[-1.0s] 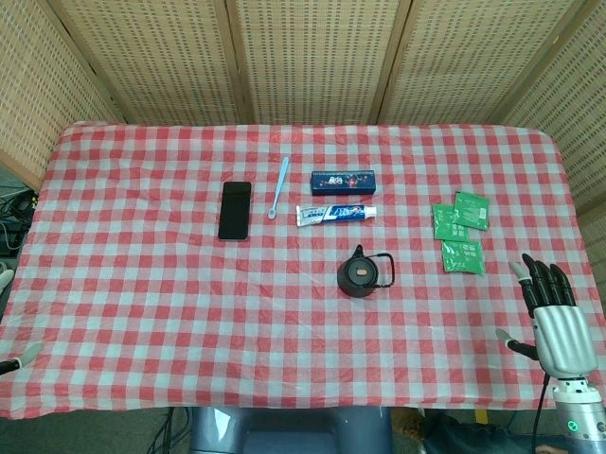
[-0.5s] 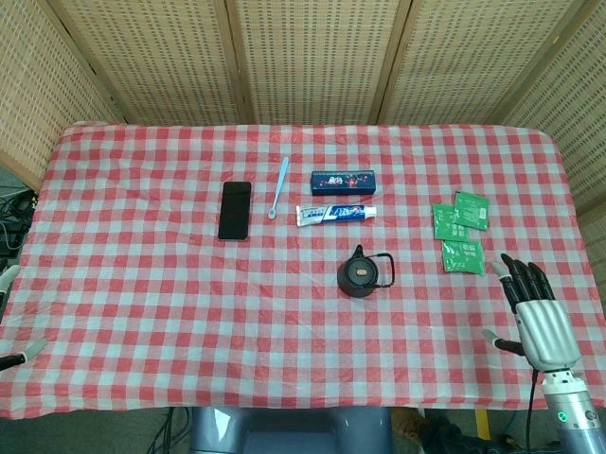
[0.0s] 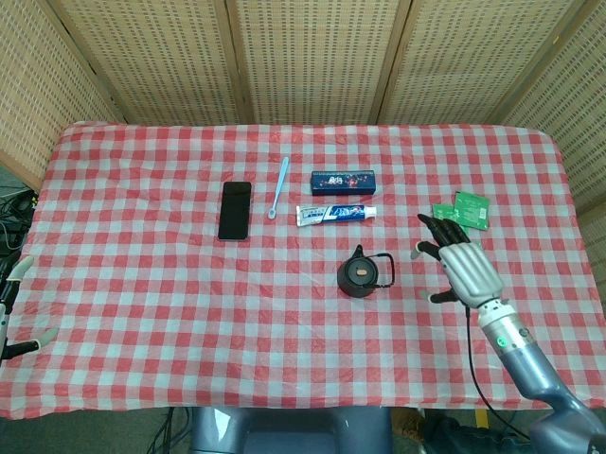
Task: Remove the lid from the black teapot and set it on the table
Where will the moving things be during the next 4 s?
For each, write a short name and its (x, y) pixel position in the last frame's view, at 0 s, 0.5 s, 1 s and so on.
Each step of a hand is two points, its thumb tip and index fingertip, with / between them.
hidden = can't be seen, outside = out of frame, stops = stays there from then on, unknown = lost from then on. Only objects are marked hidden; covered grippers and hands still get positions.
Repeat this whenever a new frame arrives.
black teapot lid: (361, 271) (361, 271) (361, 271) (361, 271) (361, 271) (360, 271) (336, 276) (320, 283) (319, 288)
left robot hand: (57, 329)/(32, 257) (53, 322)/(26, 251) (53, 323)/(26, 252) (52, 322)/(24, 251) stops
right robot hand: (421, 292)/(413, 257) (376, 276)/(373, 256) (364, 278)/(360, 262) (365, 277)/(363, 265) (365, 277)/(362, 267) (363, 276)/(361, 268) (340, 279)/(336, 272) (323, 286)/(319, 278) (324, 293)/(308, 256)

